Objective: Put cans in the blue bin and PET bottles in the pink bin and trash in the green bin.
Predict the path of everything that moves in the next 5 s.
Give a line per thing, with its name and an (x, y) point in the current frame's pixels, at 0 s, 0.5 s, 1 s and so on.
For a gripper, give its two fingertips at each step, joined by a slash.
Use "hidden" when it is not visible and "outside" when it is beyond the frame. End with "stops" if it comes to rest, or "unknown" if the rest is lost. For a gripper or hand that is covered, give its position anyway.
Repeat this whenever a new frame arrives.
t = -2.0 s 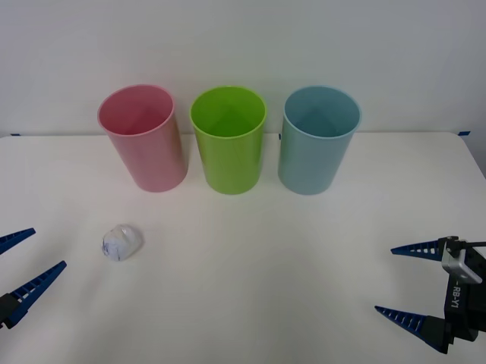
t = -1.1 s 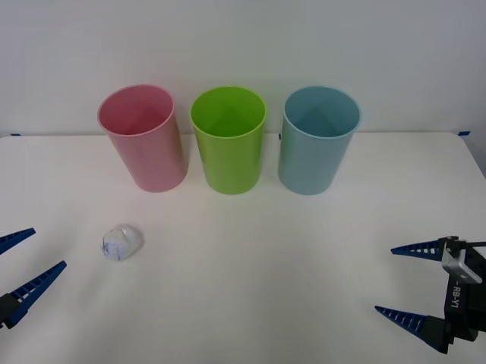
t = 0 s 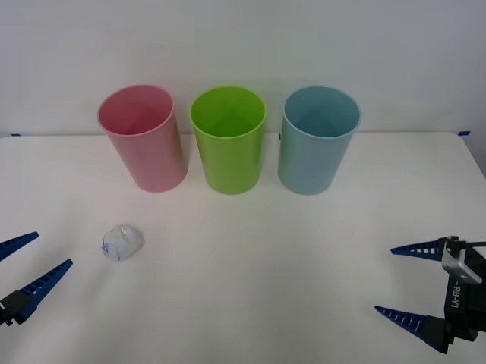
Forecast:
robot's left gripper: (69, 262)/(37, 237) (81, 247)/(44, 234) (77, 238)/(36, 234) (92, 244)/(53, 240) (95, 248)/(57, 240) (108, 252)/(74, 240) (113, 258)/(81, 240) (126, 256)/(94, 238) (135, 253)/(103, 233) stops

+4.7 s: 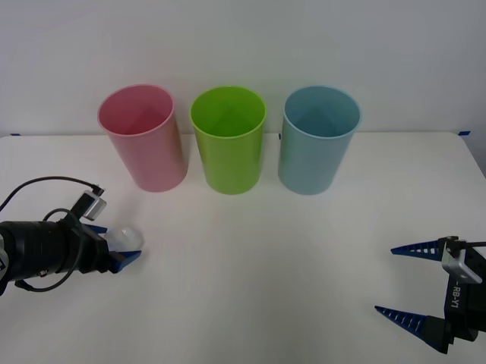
crumpled white paper ball: (121, 243) (121, 243) (121, 243) (121, 243) (121, 243) (120, 242) (118, 243) (116, 244) (117, 236) (120, 232) (121, 231)
robot's left gripper: (138, 253)/(107, 232) (136, 255)/(105, 234) (140, 251)/(109, 231) (139, 251)/(108, 231) (139, 251)/(108, 232) (128, 245)/(120, 240) (129, 246)/(123, 243) (128, 246)/(122, 243) (130, 237)/(125, 233) (133, 233)/(128, 228) (137, 233)/(132, 228)

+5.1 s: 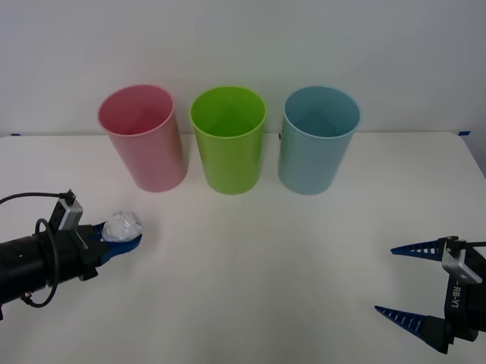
crumpled white paper ball: (121, 231) (121, 218) (123, 187) (124, 155) (141, 110) (160, 89) (179, 82) (196, 81) (204, 88) (210, 93) (213, 95)
robot's left gripper: (138, 233)/(133, 228) (139, 219)/(134, 214) (134, 194)/(129, 190) (140, 158)/(134, 155) (160, 106)/(153, 103) (178, 86)/(171, 83) (203, 80)/(196, 78) (212, 82)/(206, 81) (220, 87)/(214, 86) (225, 95)/(219, 94) (226, 94)/(219, 94)

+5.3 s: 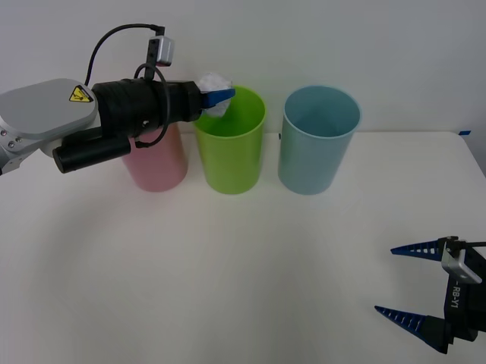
robot's left gripper: (233, 93)/(211, 91) (239, 91)/(205, 90) (240, 89)/(206, 89) (246, 81)/(211, 80) (240, 36)/(204, 37) (218, 18)/(183, 18) (176, 57)/(145, 50) (141, 116)/(112, 100) (126, 175)/(97, 157) (125, 221)/(95, 201) (130, 259)/(98, 238)

